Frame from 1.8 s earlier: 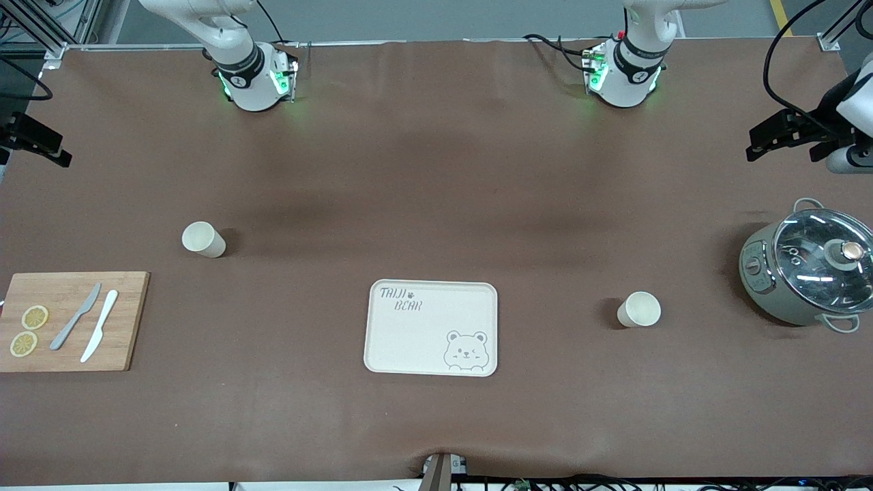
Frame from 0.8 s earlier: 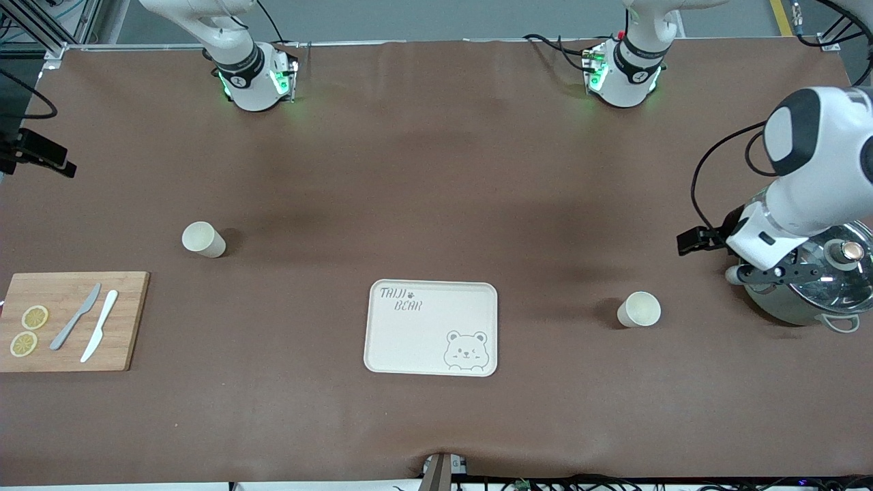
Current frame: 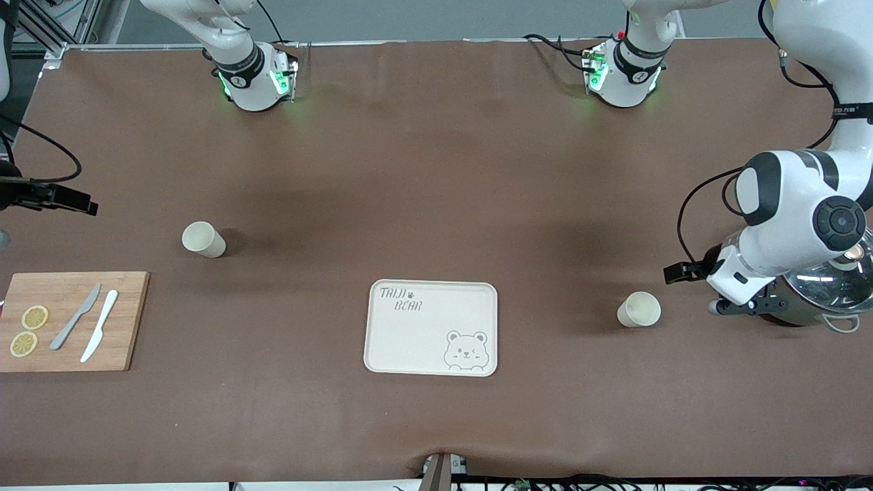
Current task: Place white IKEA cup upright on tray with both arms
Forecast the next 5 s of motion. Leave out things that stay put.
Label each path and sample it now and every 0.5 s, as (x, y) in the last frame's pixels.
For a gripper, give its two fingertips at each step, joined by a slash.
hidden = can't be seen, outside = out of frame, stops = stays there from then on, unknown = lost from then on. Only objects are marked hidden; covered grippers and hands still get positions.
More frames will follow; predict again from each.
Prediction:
white cup: (203, 240) (203, 240) (203, 240) (203, 240) (203, 240) (202, 240) (201, 239) (193, 237) (185, 235) (216, 240) (273, 254)
white cup: (638, 310) (638, 310) (638, 310) (638, 310) (638, 310) (630, 314) (621, 319) (591, 323) (537, 323) (500, 311) (480, 306)
robot's left gripper: (668, 281)/(707, 278) (665, 301)/(696, 299) (654, 309)/(682, 307) (647, 310)/(672, 310) (640, 311)/(663, 311) (645, 310)/(651, 310) (641, 314)/(642, 314) (607, 327)/(608, 326) (539, 321)/(540, 321) (495, 305)/(496, 305) (489, 300)/(490, 299)
robot's right gripper: (45, 206)/(95, 210) (71, 231)/(114, 238) (112, 232)/(150, 238) (144, 234)/(177, 240) (164, 233)/(192, 239) (182, 232)/(197, 235) (188, 233)/(192, 234) (182, 232)/(183, 232) (151, 230)/(152, 230) (165, 231)/(166, 231) (259, 248)/(260, 248)

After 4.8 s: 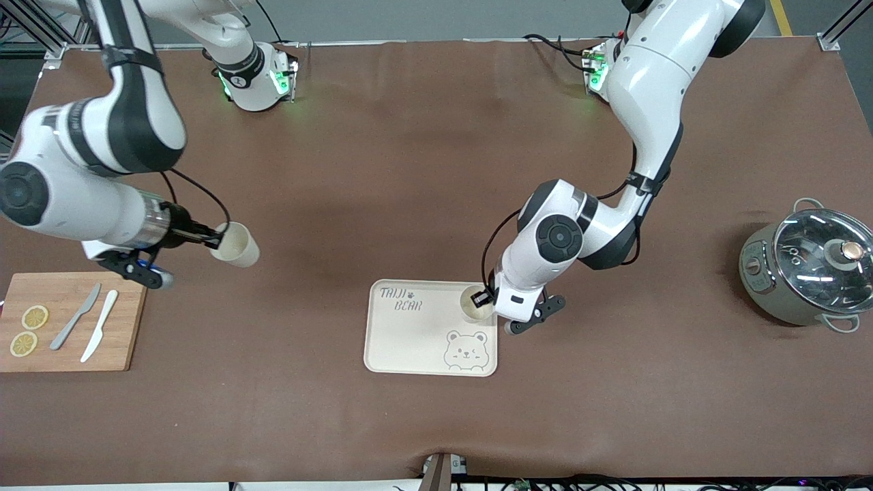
white cup: (235, 244) (336, 270) (387, 290) (393, 302) stops
robot's left gripper: (486, 299)/(487, 298) (494, 306)/(500, 303) (493, 318)/(522, 300) (565, 318)/(600, 295) (643, 306)/(677, 277) (695, 296)/(732, 268) (737, 256)/(787, 236) (756, 243)/(810, 229) (753, 239)/(807, 226) (756, 217)/(814, 205) (756, 189)/(813, 176)
robot's right gripper: (219, 237)/(220, 237) (326, 260)/(326, 260) (378, 280)/(379, 281) (383, 288)/(384, 289) (380, 288)/(390, 301) (353, 257)/(379, 288) (261, 236)/(290, 272) (158, 227)/(200, 252) (41, 210)/(91, 217) (15, 164)/(71, 169) (31, 166)/(84, 170)

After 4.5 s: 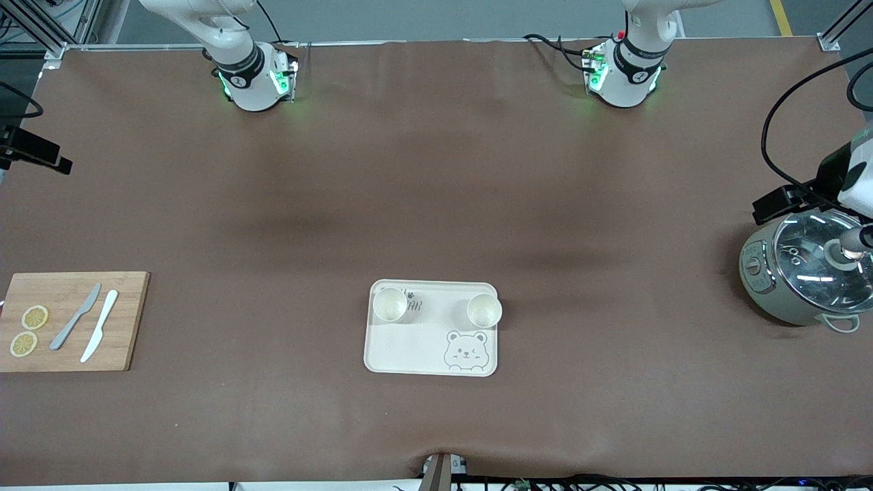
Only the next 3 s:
robot's left gripper: (758, 220)/(816, 207) (755, 190)/(811, 177) (755, 191)/(811, 180) (742, 194)/(800, 187) (732, 191)/(788, 190) (732, 190)/(789, 189) (733, 183)/(790, 183)

